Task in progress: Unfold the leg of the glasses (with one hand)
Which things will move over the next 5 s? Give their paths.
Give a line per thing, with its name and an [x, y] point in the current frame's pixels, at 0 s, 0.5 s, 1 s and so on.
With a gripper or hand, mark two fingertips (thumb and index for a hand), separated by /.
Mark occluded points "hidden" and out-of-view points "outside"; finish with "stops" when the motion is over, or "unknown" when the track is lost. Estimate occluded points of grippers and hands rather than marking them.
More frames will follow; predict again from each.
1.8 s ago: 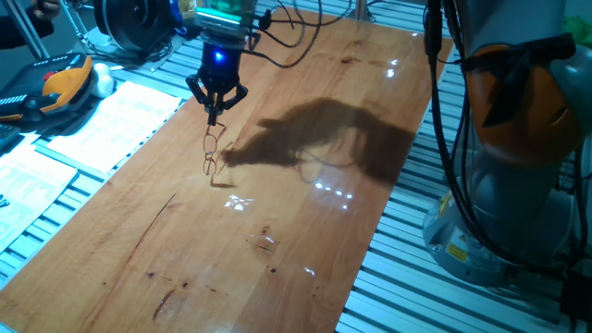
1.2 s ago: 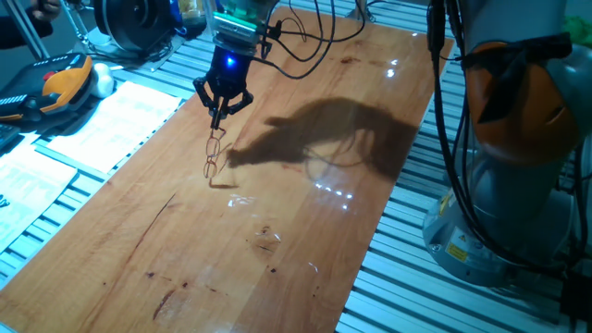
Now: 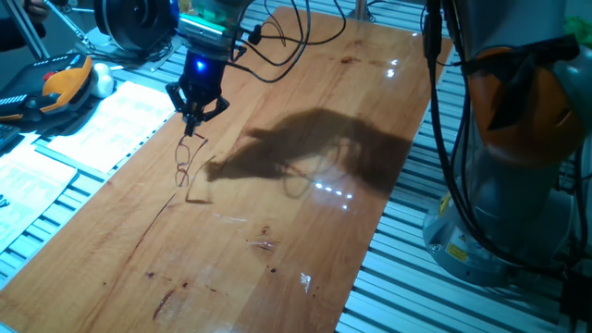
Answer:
thin-framed glasses: [186, 162] [177, 172] [175, 180] [176, 184] [177, 186] [178, 185] [188, 187] [208, 190] [223, 192] [228, 192] [228, 192]
gripper: [189, 131]/[190, 132] [181, 139]/[181, 139] [178, 151]/[179, 151] [178, 155]/[179, 156] [179, 157]/[179, 158] [179, 157]/[180, 157] [180, 154]/[182, 154] [175, 149]/[192, 152] [170, 134]/[202, 138] [176, 133]/[208, 136] [191, 129]/[208, 131]

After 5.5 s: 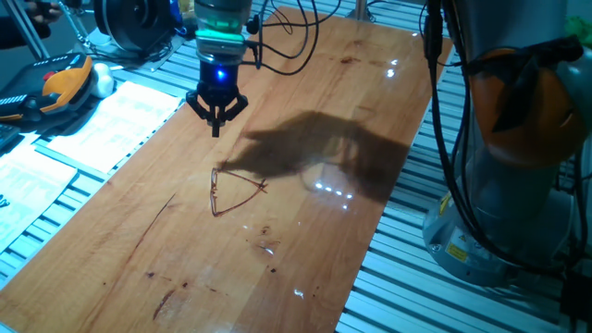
human hand: [51, 19]/[60, 12] [51, 20]/[60, 14] [52, 22]/[61, 15] [53, 26]/[62, 19] [54, 28]/[63, 22] [56, 30]/[65, 24] [58, 34]/[67, 29] [59, 38]/[68, 33] stops
gripper: [214, 133]/[214, 133] [215, 139]/[215, 139] [218, 144]/[218, 144] [222, 152]/[222, 152] [223, 158]/[223, 158] [224, 163]/[224, 163] [224, 167]/[224, 167] [226, 177]/[226, 177] [227, 180]/[227, 180] stops

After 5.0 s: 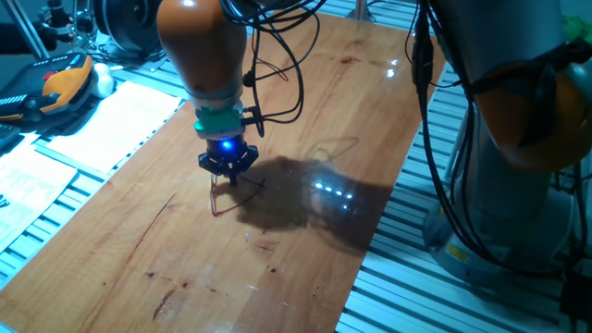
gripper: [231, 179]/[231, 179] [232, 179]/[232, 179] [233, 173]/[233, 173] [232, 169]/[232, 169] [231, 167]/[231, 167] [242, 174]/[242, 174] [247, 175]/[247, 175] stops

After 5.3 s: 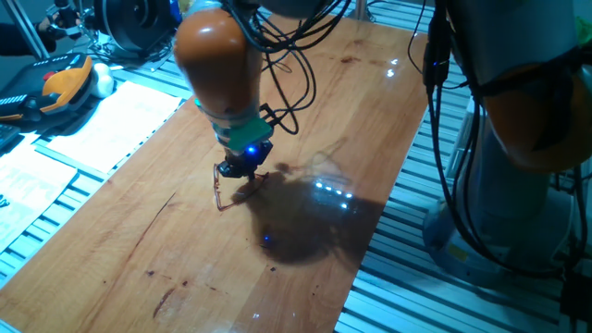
human hand: [69, 34]/[79, 28] [70, 32]/[77, 25] [70, 31]/[76, 23] [70, 29]/[75, 20] stops
gripper: [248, 174]/[248, 174] [250, 174]/[250, 174] [251, 166]/[251, 166] [250, 162]/[250, 162] [250, 159]/[250, 159] [250, 157]/[250, 157] [252, 162]/[261, 157] [252, 162]/[264, 158] [253, 162]/[264, 157] stops

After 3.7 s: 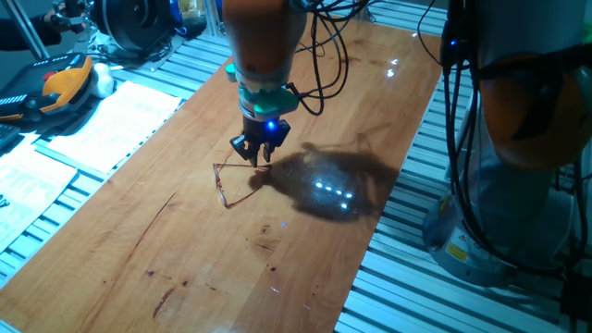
thin-framed glasses: [234, 182] [234, 182] [234, 182] [234, 182] [234, 182] [235, 178] [234, 177] [233, 173] [230, 165] [226, 154] [222, 138]
human hand: [73, 27]/[72, 17] [73, 27]/[72, 17] [74, 28]/[73, 18] [74, 29]/[73, 19] [74, 29]/[73, 19] [75, 29]/[77, 20] [74, 26]/[76, 17] [72, 22]/[73, 13] [69, 16]/[68, 8] [65, 9]/[60, 3] [56, 3]/[51, 0]
gripper: [253, 162]/[263, 158] [254, 161]/[264, 156] [254, 165]/[264, 159] [255, 166]/[265, 160] [255, 166]/[265, 160] [259, 165]/[261, 164] [259, 164]/[261, 164] [257, 157]/[258, 156] [255, 146]/[256, 146] [248, 127]/[250, 126] [241, 107]/[242, 106]

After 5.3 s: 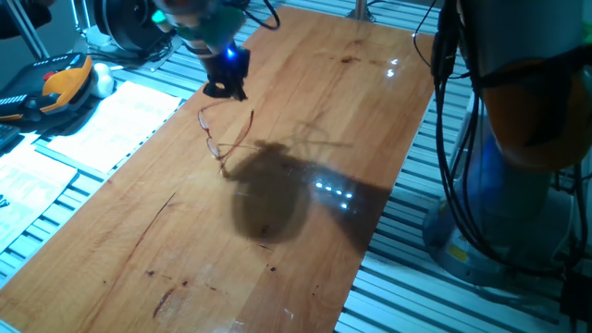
thin-framed glasses: [222, 130] [224, 124] [225, 119] [227, 117] [228, 117] [225, 119] [221, 123] [215, 132] [213, 136] [215, 131] [228, 121]
gripper: [239, 98]/[240, 97] [235, 84]/[235, 83] [234, 83]/[235, 81] [234, 81]/[234, 79] [233, 80]/[233, 78] [229, 81]/[230, 80] [224, 87]/[224, 86] [218, 94]/[218, 93] [215, 102]/[215, 100] [220, 93]/[221, 91] [231, 82]/[231, 81]

